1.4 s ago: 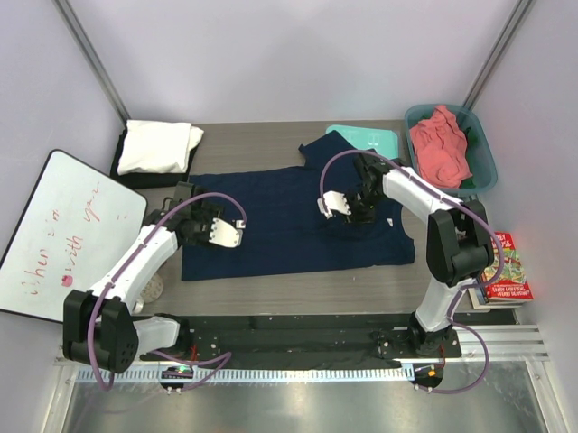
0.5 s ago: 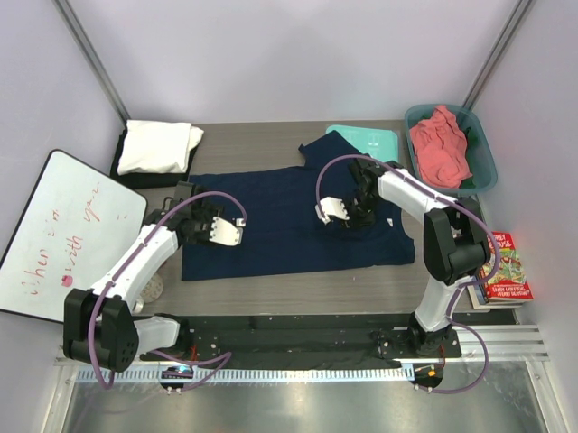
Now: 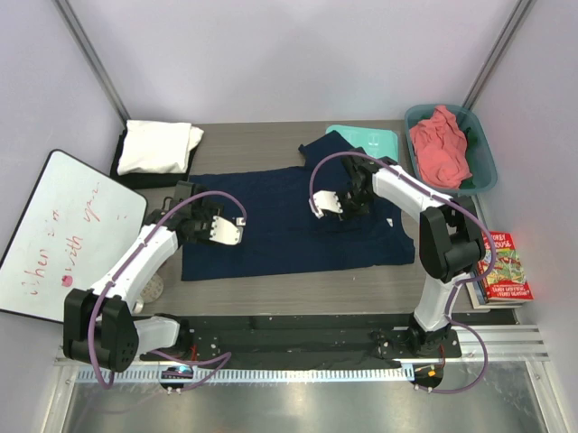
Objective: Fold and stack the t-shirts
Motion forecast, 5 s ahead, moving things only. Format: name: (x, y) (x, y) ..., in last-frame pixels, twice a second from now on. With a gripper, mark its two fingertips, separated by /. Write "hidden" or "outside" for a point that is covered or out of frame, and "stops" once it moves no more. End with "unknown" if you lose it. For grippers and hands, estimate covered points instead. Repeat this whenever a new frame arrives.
robot's left gripper: (199, 209)/(195, 229) (200, 206)/(196, 227) (201, 207)/(197, 227) (205, 228)/(205, 228) (207, 234)/(207, 234) (204, 246)/(204, 246) (206, 223)/(204, 236) (208, 251)/(196, 277) (209, 268)/(194, 292) stops
robot's right gripper: (346, 217)/(346, 217) (325, 192)/(323, 187) (327, 175)/(328, 169) (362, 191)/(362, 191) (359, 203)/(359, 203) (365, 194)/(365, 194) (367, 195)/(368, 190) (386, 243)/(384, 226) (392, 274)/(387, 257) (388, 261)/(384, 244) (388, 261)/(383, 243)

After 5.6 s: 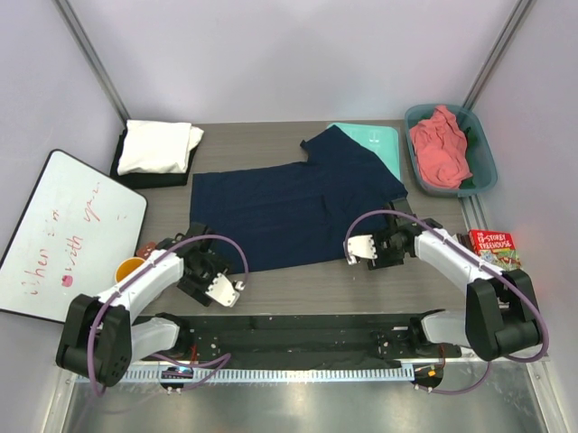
navy blue t-shirt: (305, 210) (305, 210) (305, 210) (306, 215) (307, 229) (308, 237) stops
robot's left gripper: (213, 266)/(198, 288) (214, 266)/(200, 287) (209, 274)/(208, 275) (207, 276)/(207, 276) (199, 290)/(199, 290) (207, 240)/(197, 267) (195, 164)/(207, 184) (202, 174)/(208, 194) (204, 176)/(208, 197) stops
robot's right gripper: (384, 259)/(380, 243) (386, 256)/(382, 239) (387, 244)/(385, 229) (390, 244)/(390, 243) (395, 271)/(395, 269) (390, 243)/(390, 226) (364, 152)/(376, 145) (352, 144)/(363, 139) (330, 156)/(340, 151) (336, 146)/(347, 141) (338, 152)/(348, 147)

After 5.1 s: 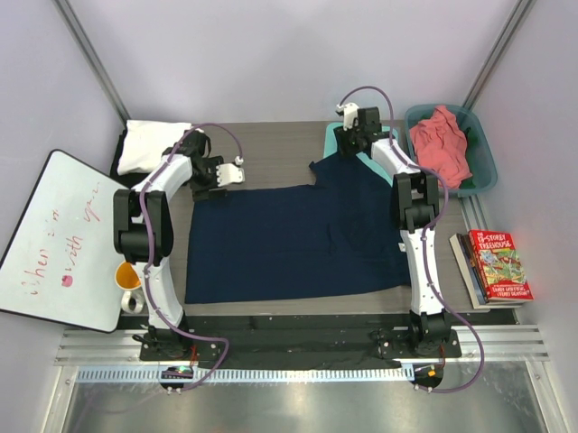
navy blue t-shirt: (308, 237) (308, 237) (308, 237) (308, 237) (308, 236) (308, 234) (308, 233) (307, 233) (306, 239) (306, 251) (305, 255)
robot's left gripper: (205, 178)/(208, 199) (206, 178)/(208, 199) (208, 173)/(210, 194) (208, 173)/(210, 194) (205, 175)/(206, 194) (206, 185)/(206, 198) (206, 194)/(206, 194) (200, 187)/(200, 187) (193, 210)/(193, 210) (191, 218)/(191, 218) (192, 240)/(192, 240)
robot's right gripper: (338, 152)/(349, 147) (340, 151)/(350, 147) (346, 149)/(347, 148) (346, 149)/(346, 149) (347, 136)/(347, 136) (344, 133)/(344, 133) (348, 125)/(348, 125) (362, 138)/(362, 138) (365, 171)/(365, 171) (377, 199)/(377, 199) (379, 226)/(379, 226)

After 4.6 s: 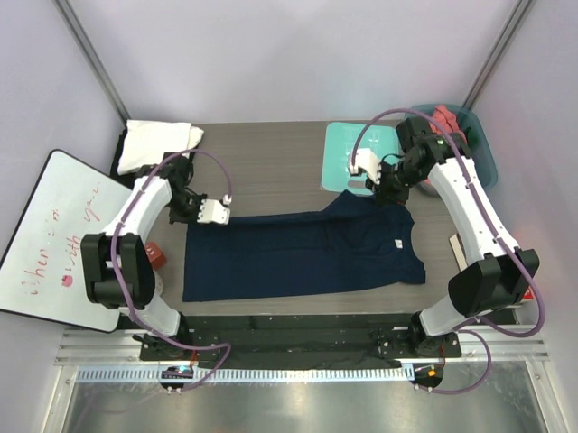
robot's left gripper: (191, 222)/(191, 222) (192, 243)/(192, 243) (193, 253)/(193, 253) (194, 247)/(181, 270) (199, 218)/(191, 242) (206, 225)/(197, 249) (206, 226)/(199, 249) (207, 227)/(199, 249) (208, 224)/(199, 244) (211, 217)/(202, 237) (211, 216)/(202, 237)
robot's right gripper: (377, 204)/(377, 204) (380, 228)/(380, 228) (379, 246)/(379, 246) (380, 269)/(375, 257) (372, 267)/(369, 257) (351, 253)/(349, 243) (347, 248)/(347, 248) (339, 245)/(339, 245) (336, 271)/(331, 266) (360, 254)/(358, 246) (355, 256)/(354, 256)

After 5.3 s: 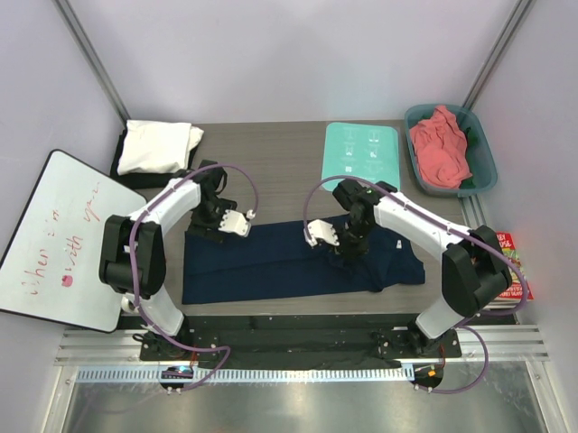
navy blue t-shirt: (304, 258) (304, 258) (304, 258) (304, 258) (303, 257) (301, 244) (298, 231) (297, 228) stops
robot's left gripper: (211, 217)/(202, 237) (209, 225)/(200, 245) (215, 220)/(208, 244) (214, 233)/(214, 237) (210, 239)/(210, 240) (206, 225)/(206, 226) (213, 230)/(211, 239) (214, 222)/(210, 238) (211, 228)/(207, 244) (211, 228)/(207, 244) (211, 223)/(207, 239)
robot's right gripper: (346, 260)/(346, 260) (343, 276)/(343, 275) (348, 264)/(347, 256) (376, 237)/(376, 237) (376, 235)/(376, 235) (366, 199)/(366, 199) (362, 183)/(364, 178) (343, 200)/(343, 200) (337, 225)/(337, 225) (336, 235)/(336, 235) (345, 224)/(345, 224)

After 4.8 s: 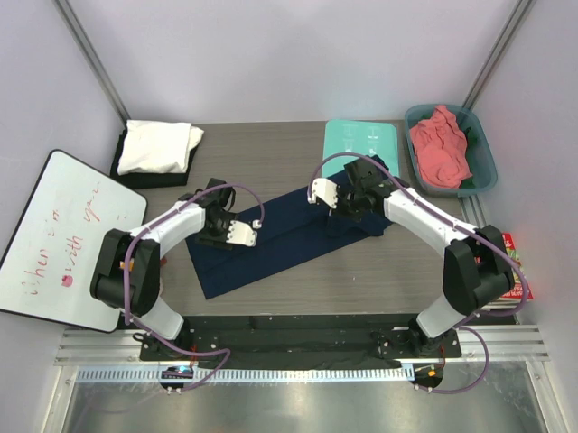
navy blue t-shirt: (294, 226) (294, 226) (295, 226) (296, 227) (296, 227) (297, 225) (306, 199) stops
robot's left gripper: (211, 225)/(208, 241) (208, 222)/(204, 238) (205, 220)/(202, 236) (202, 215)/(199, 231) (202, 216)/(200, 231) (202, 216)/(200, 232) (201, 219)/(199, 234) (200, 204)/(203, 220) (170, 174)/(170, 174) (151, 173)/(151, 173) (154, 170)/(154, 170)
robot's right gripper: (340, 214)/(340, 214) (349, 236)/(349, 236) (349, 212)/(349, 212) (356, 226)/(356, 226) (362, 217)/(362, 217) (358, 187)/(358, 187) (342, 146)/(342, 146) (340, 143)/(345, 135) (302, 147)/(302, 147) (255, 214)/(255, 214) (256, 234)/(256, 234)

